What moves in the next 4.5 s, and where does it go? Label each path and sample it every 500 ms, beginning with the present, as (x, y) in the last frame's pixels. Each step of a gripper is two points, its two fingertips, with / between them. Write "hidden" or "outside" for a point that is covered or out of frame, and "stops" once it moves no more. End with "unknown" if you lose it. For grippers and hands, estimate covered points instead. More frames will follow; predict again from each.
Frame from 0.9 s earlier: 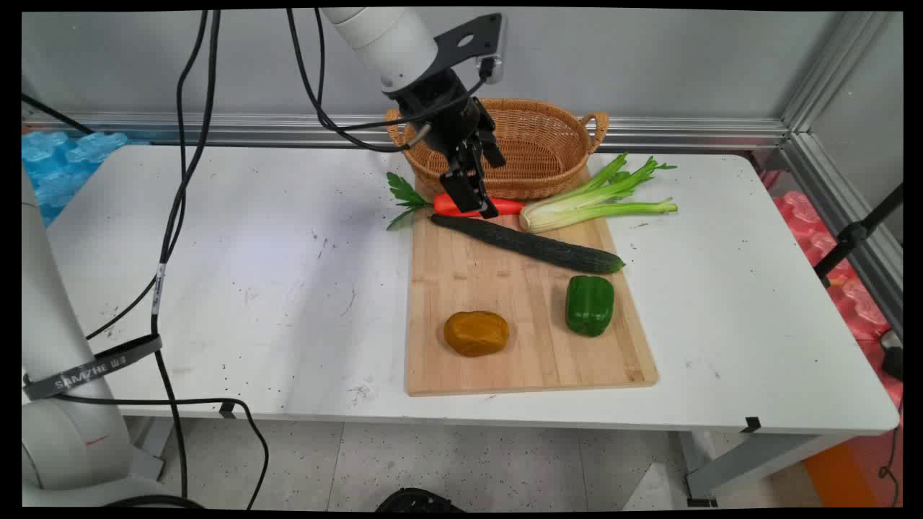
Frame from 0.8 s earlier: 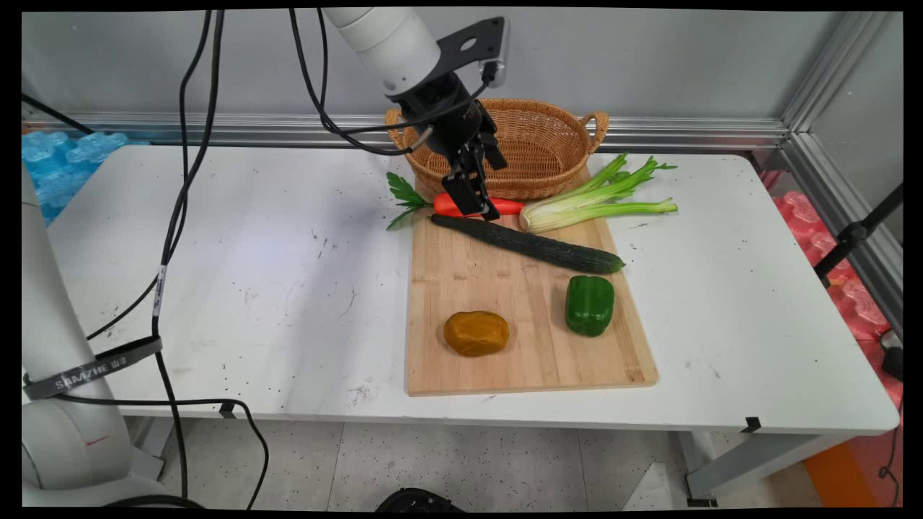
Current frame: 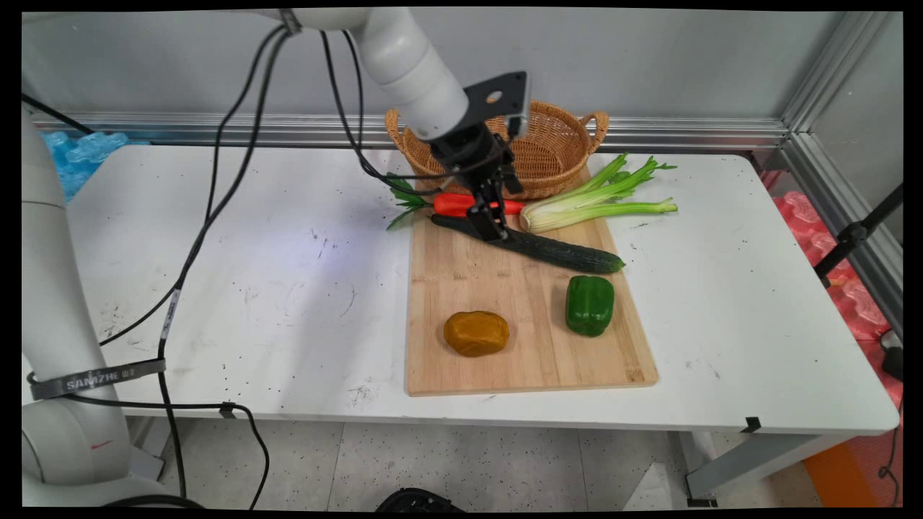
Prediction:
dark green cucumber: (529, 245) (529, 245) (529, 245) (529, 245) (532, 245) (538, 241) (535, 204) (528, 171) (518, 142) (508, 113)
black robot gripper: (499, 238)/(516, 192) (528, 250)/(544, 204) (538, 258)/(551, 213) (541, 264)/(552, 225) (547, 262)/(554, 241) (553, 257)/(561, 235) (554, 217)/(560, 198) (548, 182)/(553, 164) (537, 153)/(542, 136) (527, 123)/(531, 107)

